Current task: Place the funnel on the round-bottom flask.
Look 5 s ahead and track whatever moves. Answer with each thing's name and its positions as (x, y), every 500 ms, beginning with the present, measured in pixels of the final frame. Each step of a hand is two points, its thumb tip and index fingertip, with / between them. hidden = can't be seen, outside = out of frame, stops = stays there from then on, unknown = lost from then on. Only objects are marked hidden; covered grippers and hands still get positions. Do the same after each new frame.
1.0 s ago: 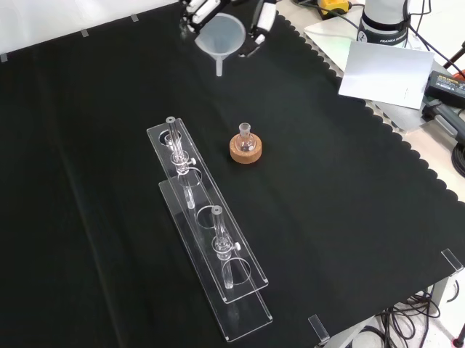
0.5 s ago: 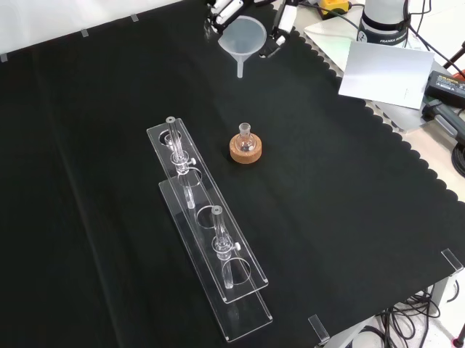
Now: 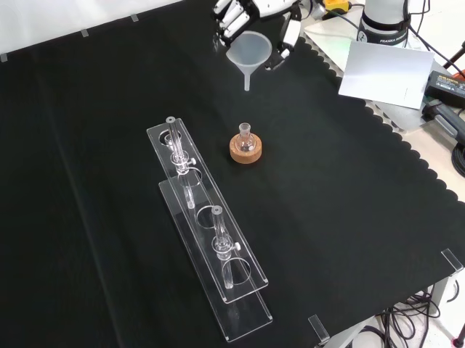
translucent plastic funnel: (248, 55) (251, 75) (252, 87) (248, 93) (246, 96) (246, 99) (247, 104) (248, 107) (246, 109) stops
white five-fingered robot hand: (267, 69)/(225, 49) (270, 88)/(229, 71) (269, 99)/(230, 84) (265, 103)/(227, 88) (263, 107)/(225, 92) (263, 110)/(225, 96) (264, 114)/(227, 100) (264, 118)/(227, 105) (262, 120)/(226, 106) stops

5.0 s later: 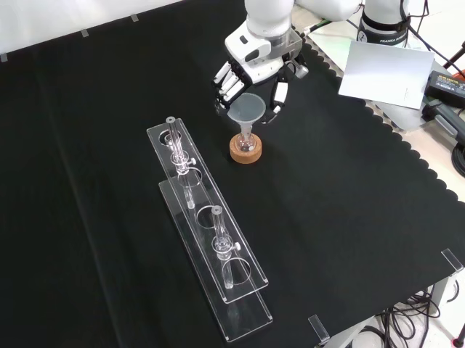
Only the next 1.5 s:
white five-fingered robot hand: (262, 123)/(226, 109) (269, 124)/(221, 114) (276, 117)/(217, 103) (271, 103)/(210, 89)

